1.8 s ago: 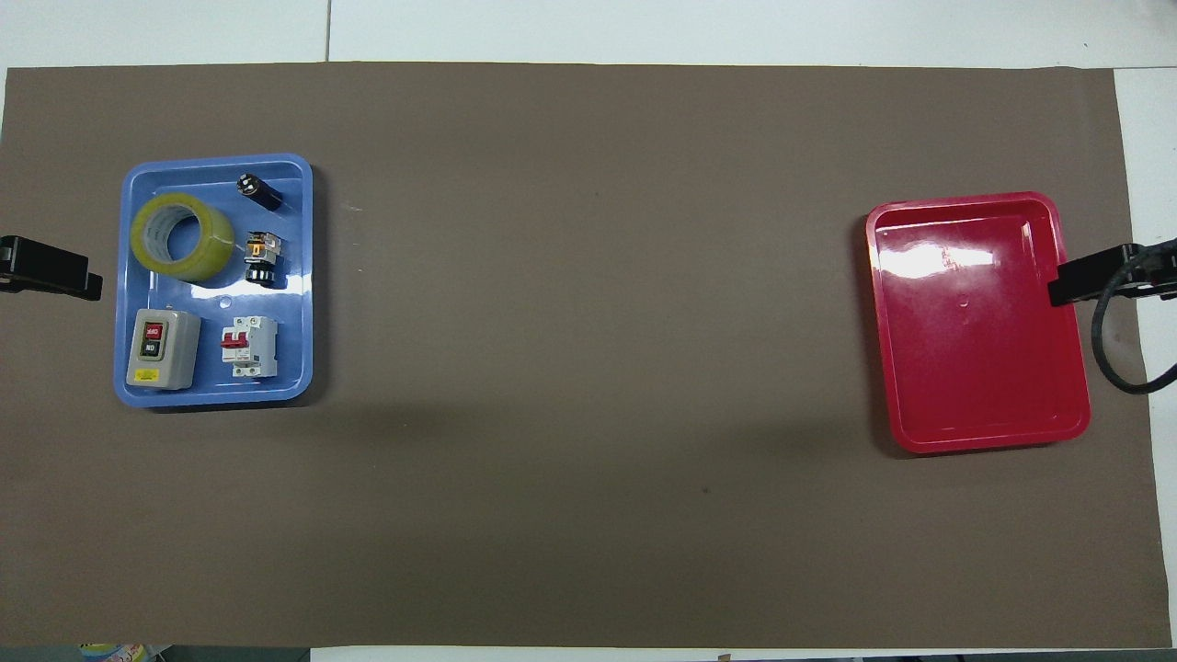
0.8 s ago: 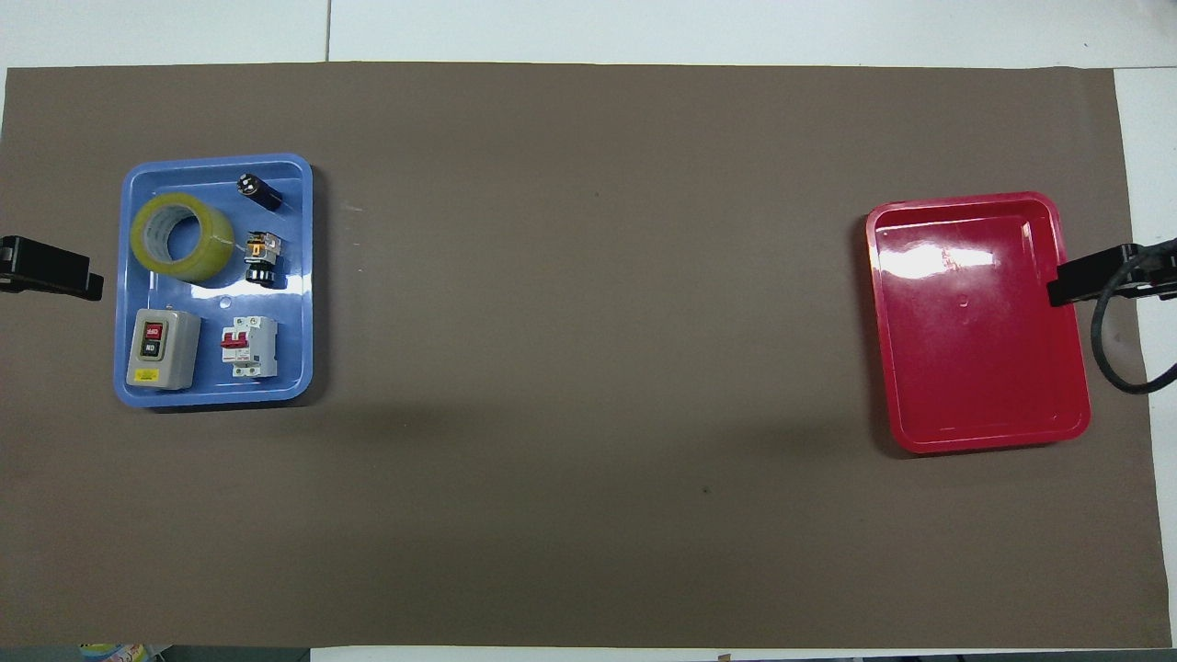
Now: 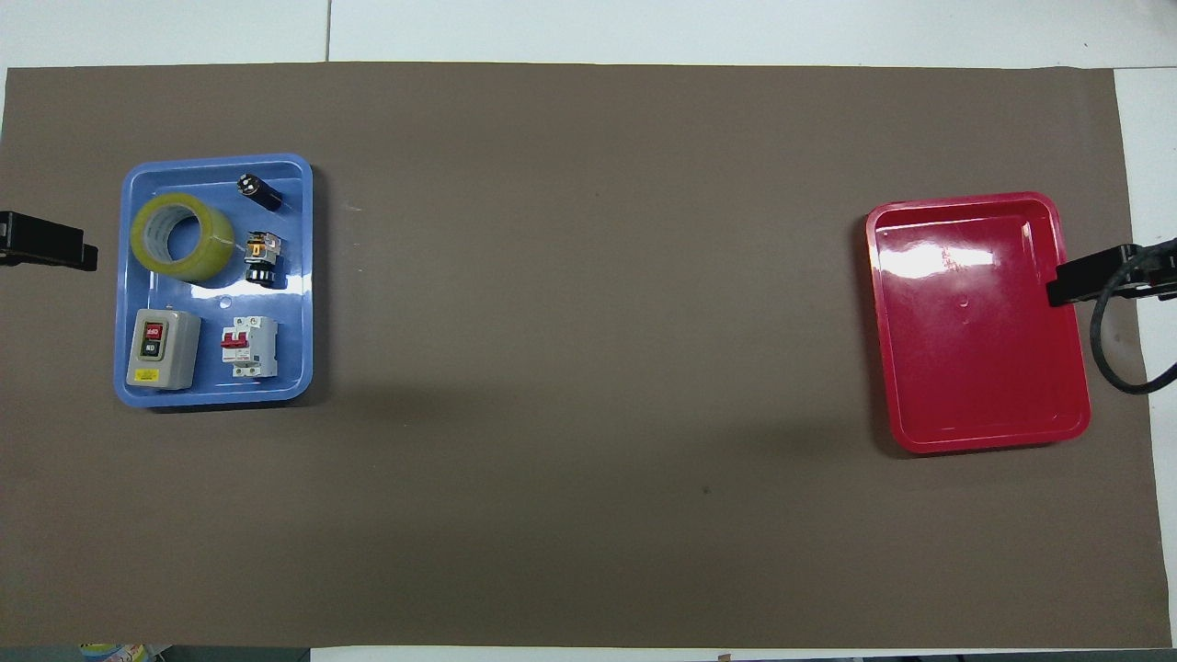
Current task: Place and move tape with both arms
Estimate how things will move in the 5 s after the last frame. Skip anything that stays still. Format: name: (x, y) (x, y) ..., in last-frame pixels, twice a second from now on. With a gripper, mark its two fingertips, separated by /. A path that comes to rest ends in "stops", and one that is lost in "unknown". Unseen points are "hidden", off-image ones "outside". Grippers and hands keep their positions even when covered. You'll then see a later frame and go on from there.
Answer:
yellow tape roll: (182, 237) (182, 237) (182, 237) (182, 237) (182, 237) (182, 237) (178, 237) (270, 252) (426, 275) (554, 303) (580, 314)
robot's left gripper: (76, 252)/outside (98, 204)/(12, 212) (124, 213)/(50, 228) (160, 230)/(96, 256) (176, 235)/(115, 263) (172, 245)/(138, 261) (147, 246)/(132, 252) (188, 250)/(171, 254) (404, 283)/(388, 286) (527, 295)/(512, 298) (559, 306)/(524, 312)
robot's right gripper: (1158, 282)/(1053, 289) (1157, 282)/(1053, 289) (1156, 282)/(1053, 290) (1157, 282)/(1053, 290) outside/(1085, 288) stops

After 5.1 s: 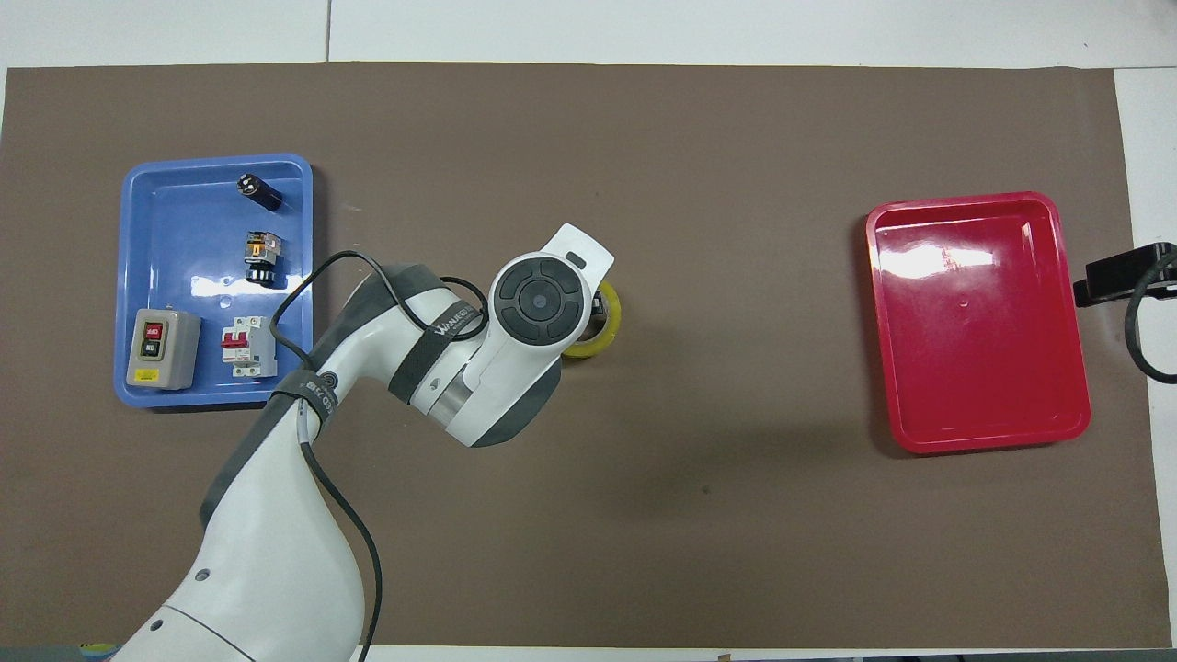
yellow tape roll: (579, 314) (579, 314) (579, 314) (579, 314) (579, 314) (578, 325) (677, 285) (880, 293) (976, 312) (985, 325) (980, 327)
robot's left gripper: (562, 304)/(518, 311) (463, 270)/(390, 287) (256, 263)/(171, 278) (90, 266)/outside (68, 285)/outside (72, 289)/outside stops
robot's right gripper: outside/(1081, 289) (1043, 255)/(945, 271) (737, 251)/(662, 257) (657, 287)/(591, 293) (648, 306)/(595, 311) (621, 314)/(600, 317) (714, 272)/(699, 275) (942, 268)/(927, 273) (1037, 284)/(1024, 291) (1026, 298)/(1013, 305) (1030, 294)/(1003, 307)

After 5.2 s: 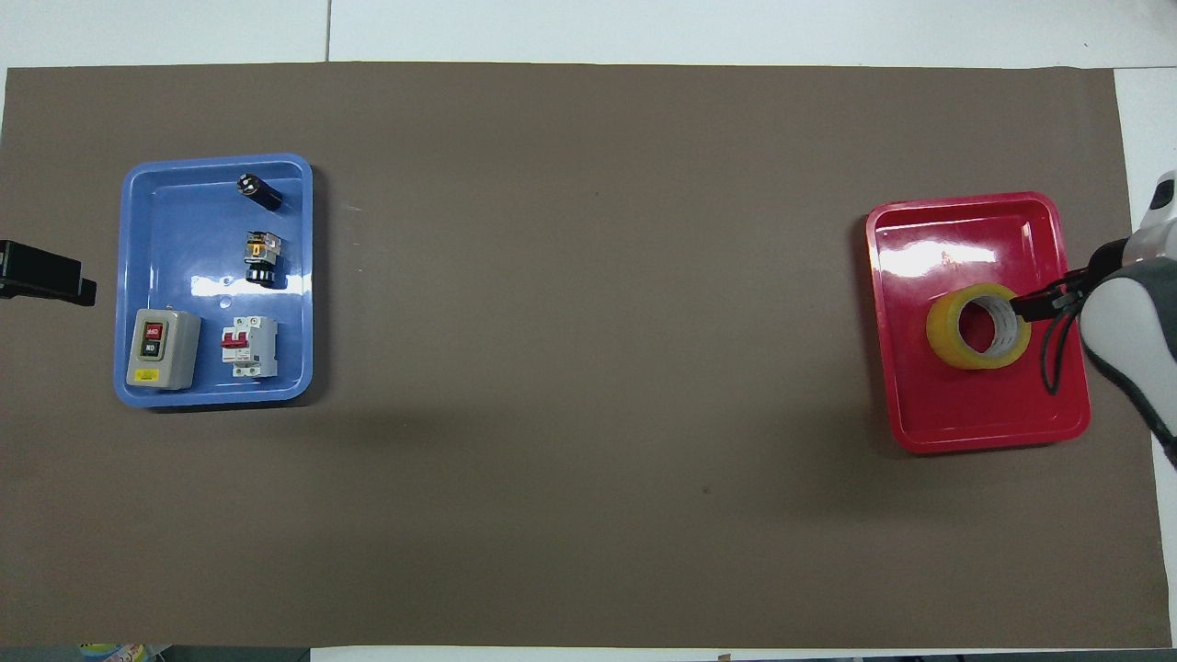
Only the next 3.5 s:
robot's right gripper: (1070, 274)/(1019, 299) outside/(1099, 258) outside/(1104, 289) outside/(1096, 333) outside/(1084, 323) (1173, 292)/(1070, 315) outside/(1085, 314) outside/(1094, 313)

